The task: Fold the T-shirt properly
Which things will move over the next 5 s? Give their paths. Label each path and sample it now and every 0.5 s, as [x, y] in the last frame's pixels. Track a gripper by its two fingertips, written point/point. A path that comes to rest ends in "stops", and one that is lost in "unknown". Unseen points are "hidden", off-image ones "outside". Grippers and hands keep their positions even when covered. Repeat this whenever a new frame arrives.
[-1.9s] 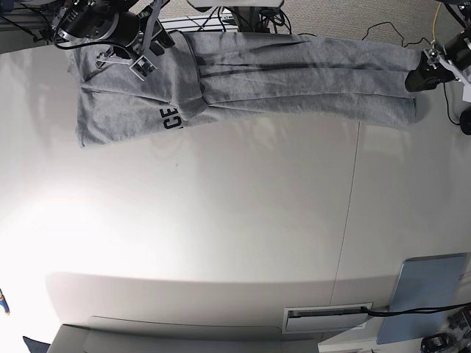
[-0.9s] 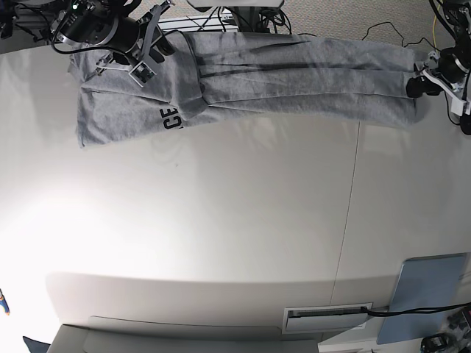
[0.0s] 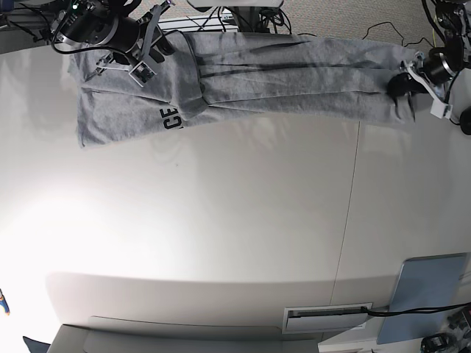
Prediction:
grey T-shirt with black lettering: [235, 82] [252, 85] [257, 86] [244, 86] [228, 85] [220, 85] [217, 85] stops
robot's left gripper: [402, 93]/[392, 92] [415, 108]/[412, 108] [432, 119]/[429, 119] [374, 106]/[371, 106] [296, 85]/[294, 84] [269, 105]/[266, 103] [250, 95]/[247, 94] [254, 105]/[239, 95] [261, 121]/[240, 107] [273, 126]/[252, 110] [271, 122]/[251, 106]
robot's right gripper: [172, 44]/[164, 52] [158, 69]/[149, 76] [153, 89]/[144, 96] [153, 89]/[144, 96] [150, 90]/[140, 96] [146, 91]/[136, 97] [143, 91]/[133, 97] [143, 91]/[133, 97] [141, 90]/[132, 96] [79, 77]/[67, 80] [95, 86]/[76, 86]

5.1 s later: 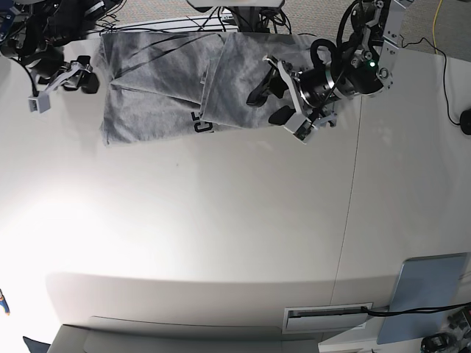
grey T-shirt with black lettering: [216, 85] [211, 86] [206, 86] [201, 87] [192, 92] [188, 97] [202, 99] stops
robot's left gripper: [271, 122]/[252, 106] [271, 122]/[252, 106] [271, 122]/[252, 106] [281, 109]/[261, 92] [278, 99]/[259, 86] [256, 95]/[237, 83] [256, 95]/[237, 83] [256, 95]/[237, 83] [277, 108]/[257, 96] [245, 84]/[227, 71] [226, 74]/[208, 62]
robot's right gripper: [100, 85]/[83, 84] [136, 85]/[120, 86] [145, 85]/[138, 85] [104, 96]/[103, 96] [75, 111]/[73, 111] [174, 102]/[171, 104] [236, 104]/[233, 106] [264, 96]/[248, 107] [210, 120]/[194, 128] [70, 131]/[54, 131] [48, 121]/[32, 120]

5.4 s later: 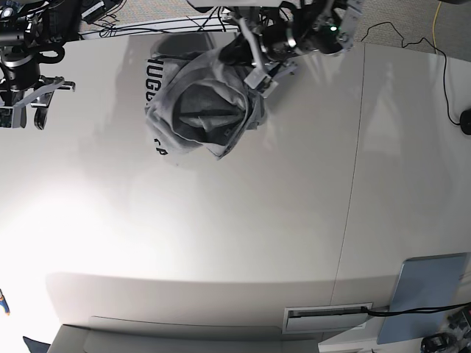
grey T-shirt with black lettering: [204, 97] [237, 93] [260, 104] [274, 121] [274, 121] [275, 122] [275, 122] [275, 122] [276, 122] [272, 129] [265, 141]
robot's left gripper: [226, 63]/[225, 62] [320, 87]/[318, 86] [328, 144]/[327, 143] [322, 187]/[321, 187] [337, 192]/[320, 184] [379, 160]/[363, 156] [405, 128]/[389, 126] [406, 125]/[390, 124] [405, 123]/[389, 121] [408, 121]/[393, 120] [408, 121]/[392, 120]
robot's right gripper: [48, 121]/[32, 120] [49, 121]/[33, 121] [49, 120]/[33, 119] [50, 120]/[33, 119] [77, 126]/[60, 128] [172, 142]/[155, 151] [209, 155]/[196, 164] [223, 158]/[210, 168] [237, 145]/[226, 155] [238, 149]/[235, 153] [227, 213]/[226, 214]

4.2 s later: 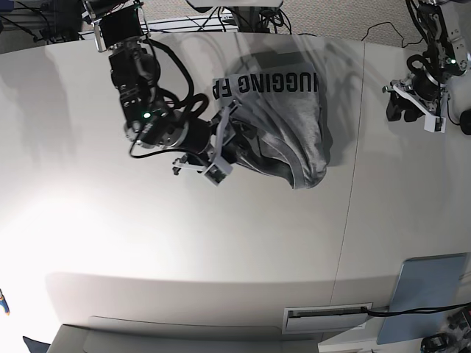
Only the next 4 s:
grey T-shirt with black lettering: [276, 122] [269, 134] [263, 143] [263, 141] stops
robot's left gripper: [408, 121]/[392, 121] [408, 121]/[393, 120] [408, 120]/[393, 119] [409, 119]/[393, 118] [402, 119]/[401, 119] [396, 98]/[395, 97] [392, 53]/[391, 52] [384, 9]/[383, 9] [353, 3]/[352, 3]
robot's right gripper: [247, 141]/[236, 153] [230, 165]/[229, 167] [236, 223]/[235, 224] [236, 239]/[225, 247] [208, 234]/[207, 235] [138, 158]/[137, 158] [115, 38]/[114, 39] outside outside

